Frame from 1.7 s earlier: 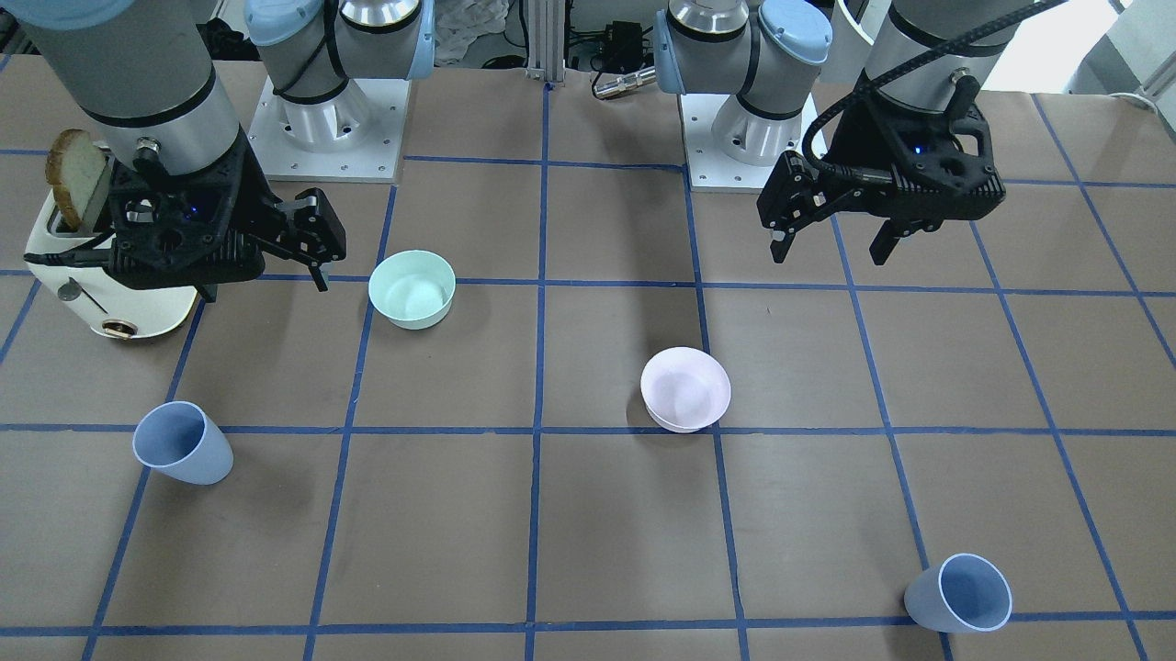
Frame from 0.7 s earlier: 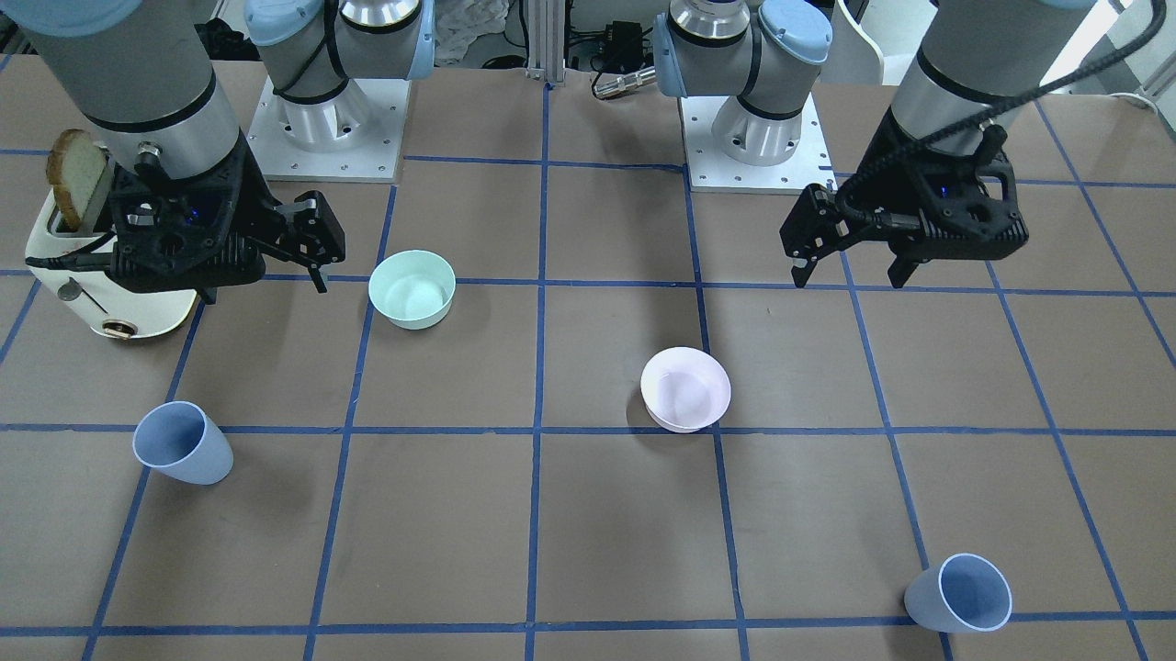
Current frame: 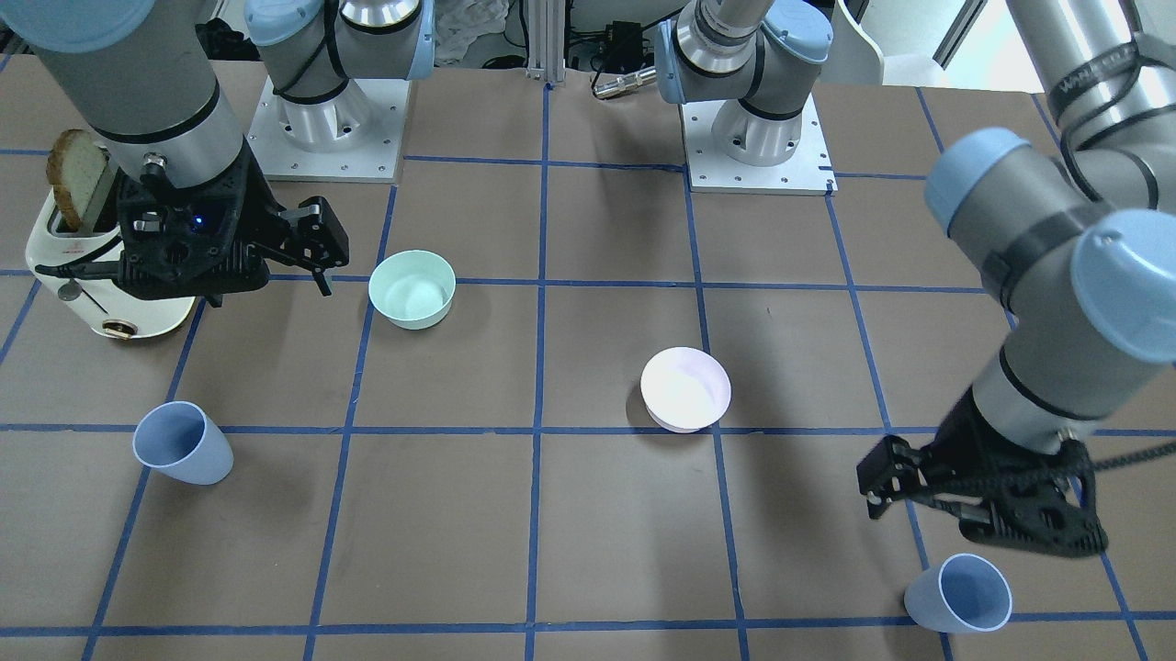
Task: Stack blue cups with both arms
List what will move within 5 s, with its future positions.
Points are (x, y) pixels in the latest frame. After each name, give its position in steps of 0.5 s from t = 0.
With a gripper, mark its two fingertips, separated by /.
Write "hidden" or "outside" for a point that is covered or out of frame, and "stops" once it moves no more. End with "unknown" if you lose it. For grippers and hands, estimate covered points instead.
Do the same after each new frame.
blue cup: (959, 593) (959, 593) (959, 593) (957, 592) (956, 591) (815, 565) (651, 534) (577, 503) (555, 473) (535, 446) (529, 443)
robot's left gripper: (962, 518)/(869, 504) (992, 623)/(902, 604) (974, 601)/(894, 586) (952, 582)/(906, 574) (932, 582)/(928, 581) (830, 558)/(826, 557) (616, 519)/(612, 519) (511, 489)/(507, 488) (512, 448)/(508, 447) (513, 435)/(498, 432) (565, 420)/(491, 411)
robot's right gripper: (325, 290)/(225, 300) (328, 292)/(229, 302) (331, 294)/(234, 304) (331, 295)/(234, 305) (330, 295)/(233, 305) (315, 298)/(217, 307) (179, 330)/(80, 336) (120, 381)/(28, 388) (133, 439)/(47, 445) (161, 439)/(82, 445) (174, 437)/(97, 442)

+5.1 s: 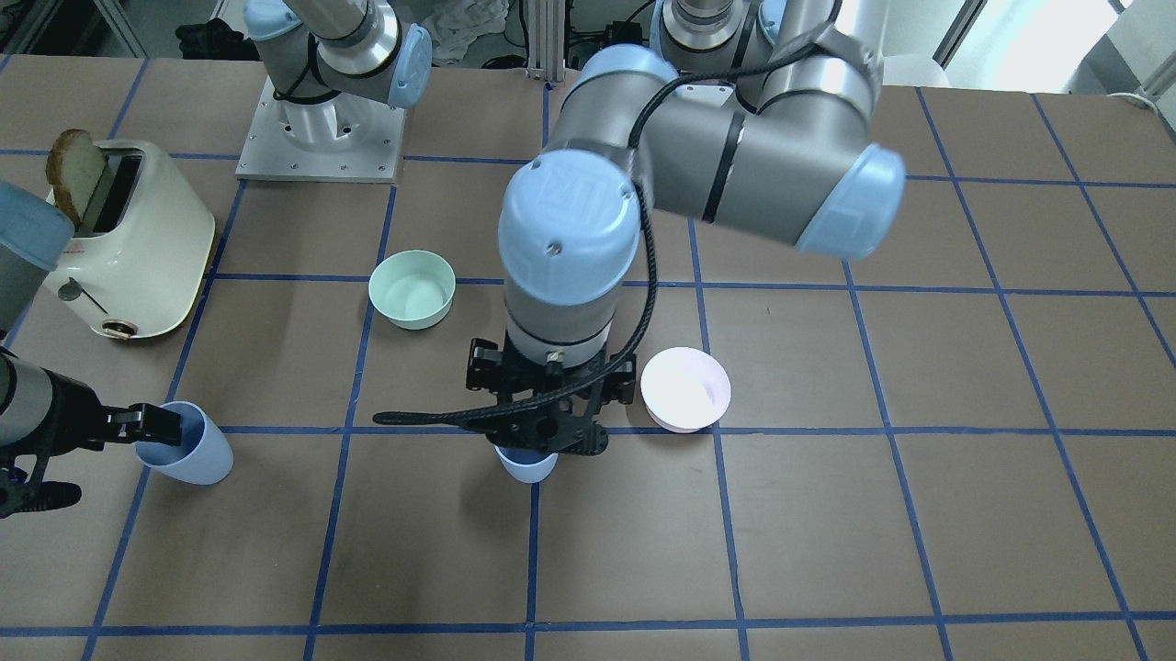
blue cup: (182, 442) (199, 441) (217, 439) (234, 437) (327, 429) (422, 422) (518, 414) (526, 417) (526, 420) stops
robot's left gripper: (594, 404)/(508, 395) (720, 303)/(624, 299) (767, 257)/(679, 259) (807, 279)/(721, 281) (818, 273)/(731, 274) stops
robot's right gripper: (176, 436)/(101, 441) (165, 438)/(130, 440) (136, 439)/(132, 439) (195, 427)/(191, 427) (393, 392)/(389, 391) (484, 385)/(480, 384) (493, 390)/(489, 389) (495, 397)/(491, 396) (496, 400)/(492, 399) (499, 409)/(490, 406) (504, 412)/(431, 395)

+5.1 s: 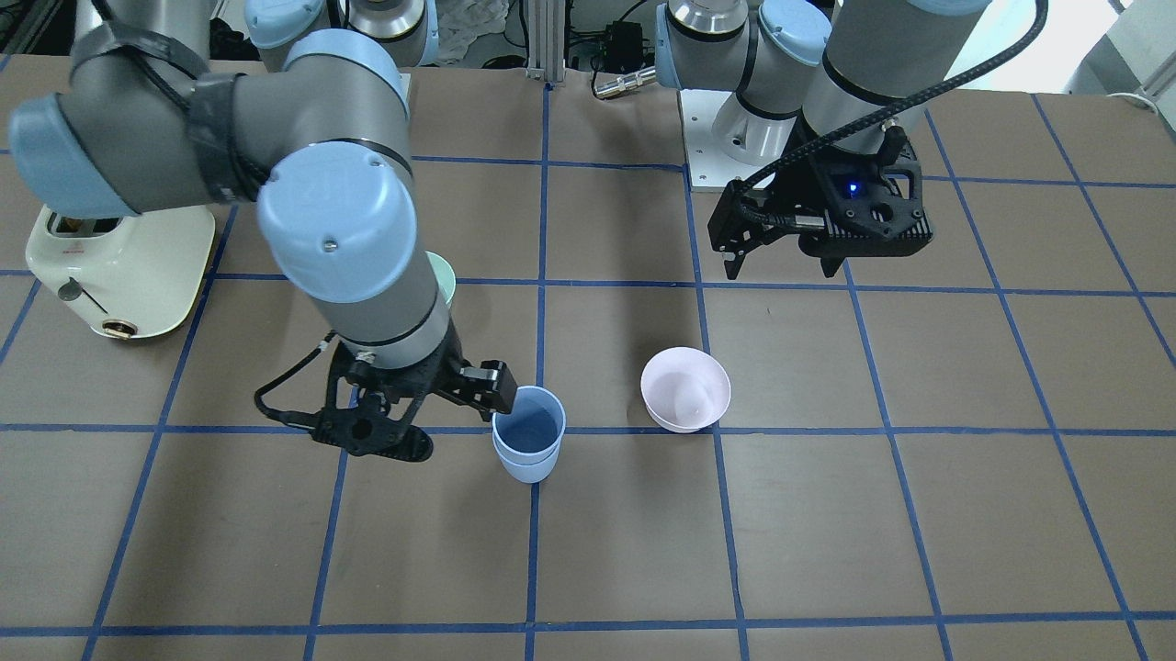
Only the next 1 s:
robot's right gripper: (480, 408)/(399, 393) (321, 316)/(226, 318) (313, 263)/(215, 269)

